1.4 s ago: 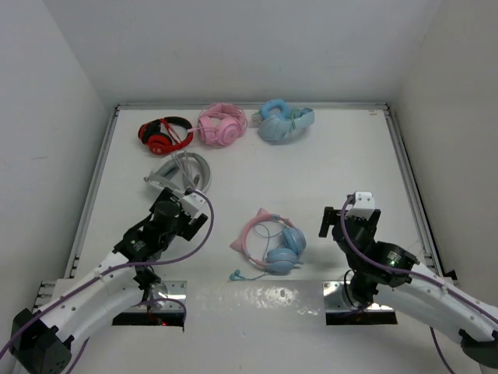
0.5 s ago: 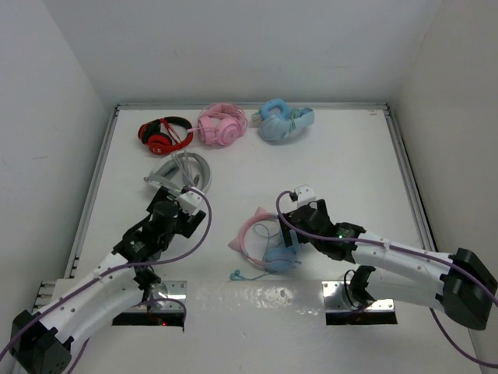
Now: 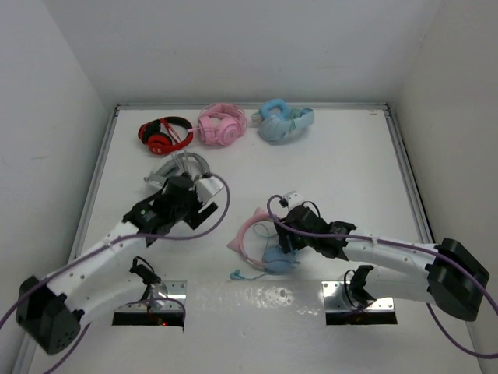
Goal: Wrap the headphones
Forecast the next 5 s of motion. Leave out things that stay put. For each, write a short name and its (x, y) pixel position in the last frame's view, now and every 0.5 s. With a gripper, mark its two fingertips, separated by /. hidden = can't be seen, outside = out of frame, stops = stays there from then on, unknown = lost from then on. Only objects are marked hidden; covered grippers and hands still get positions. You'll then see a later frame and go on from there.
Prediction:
pink and blue cat-ear headphones: (268, 242) (255, 220) (243, 197) (231, 176) (229, 176) (219, 160) (219, 130) (221, 120) (222, 104) (215, 91) (189, 83)
robot's left gripper: (185, 193)/(202, 212) (201, 175)/(218, 197) (203, 159)/(213, 166) (196, 148)/(215, 161) (204, 155)/(208, 158) (192, 148)/(195, 149) (186, 112)/(189, 113) (187, 109)/(190, 110) (183, 93)/(186, 94) (177, 89)/(181, 89) (151, 87)/(154, 86)
robot's right gripper: (280, 242)/(296, 234) (272, 215)/(282, 209) (246, 181)/(257, 173) (251, 167)/(262, 160) (250, 168)/(261, 161) (245, 159)/(270, 140) (260, 208)/(277, 188) (247, 186)/(269, 174) (252, 190)/(268, 186) (254, 194)/(254, 194) (225, 229)/(225, 229)

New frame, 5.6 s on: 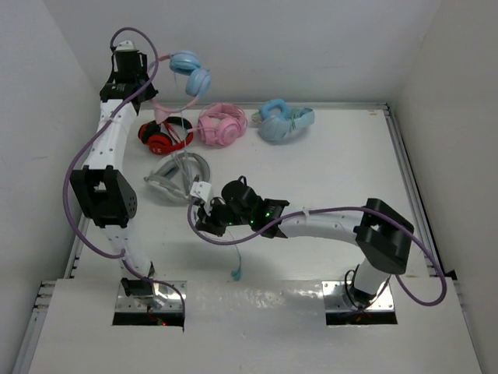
pink and blue cat-ear headphones: (181, 81) (216, 124) (242, 157) (255, 175) (260, 183) (271, 169) (277, 156) (277, 145) (263, 127) (235, 107) (217, 107)
robot's left gripper: (145, 92)/(148, 90) (166, 95)/(169, 96) (211, 136)/(213, 138) (234, 145)/(236, 148) (242, 153)/(244, 156) (251, 138)/(253, 141) (252, 133)/(255, 135) (247, 116)/(250, 118) (240, 112)/(243, 114) (194, 96)/(197, 96) (177, 97)/(180, 97)
robot's right gripper: (195, 227)/(195, 227) (226, 179)/(226, 179) (303, 114)/(304, 113) (326, 108)/(326, 108) (321, 111)/(321, 111) (280, 149)/(283, 147) (258, 169)/(267, 164) (266, 179)/(270, 178) (265, 184)/(265, 184) (231, 220)/(231, 220) (215, 224)/(215, 224)

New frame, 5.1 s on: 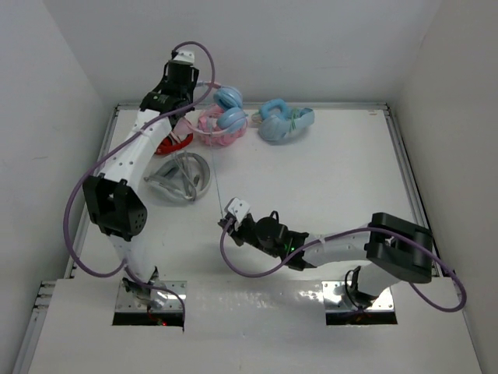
pink and blue cat-ear headphones: (216, 110) (224, 151) (251, 156) (266, 168) (266, 177) (266, 174) (266, 171) (270, 163) (258, 167) (255, 171) (256, 171)
robot's left gripper: (177, 100)/(180, 100) (192, 131)/(195, 132) (221, 133)/(224, 135) (242, 143)/(245, 146) (248, 153)/(250, 156) (251, 143)/(254, 146) (243, 142)/(246, 145) (247, 133)/(251, 136) (233, 139)/(236, 141) stops
robot's right gripper: (218, 223)/(218, 223) (224, 183)/(224, 183) (283, 111)/(283, 111) (290, 111)/(290, 111) (284, 125)/(284, 125) (283, 127)/(283, 127) (299, 128)/(299, 128) (289, 150)/(297, 146) (304, 155)/(330, 147) (295, 157)/(321, 146) (268, 167)/(290, 154)

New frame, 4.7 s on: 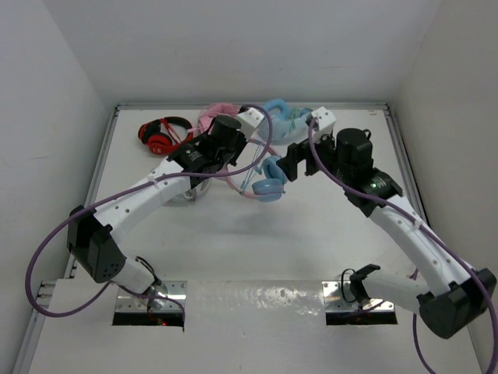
pink and blue cat-ear headphones: (255, 171) (257, 171) (260, 171) (279, 176) (315, 184) (344, 190) (369, 195) stops
robot's left gripper: (233, 144)/(236, 146) (235, 143)/(238, 145) (236, 143)/(244, 148) (231, 138)/(255, 156) (225, 136)/(250, 154) (225, 138)/(250, 156) (223, 135)/(249, 153) (222, 134)/(248, 153) (193, 176)/(214, 198) (174, 200)/(198, 219) (174, 200)/(198, 218)
robot's right gripper: (279, 161)/(303, 146) (264, 170)/(286, 159) (274, 168)/(285, 164) (296, 177)/(308, 174) (327, 191)/(338, 193) (352, 198)/(363, 203) (381, 210)/(390, 218) (386, 192)/(407, 212) (379, 184)/(402, 202) (347, 206)/(368, 219) (339, 213)/(360, 224)

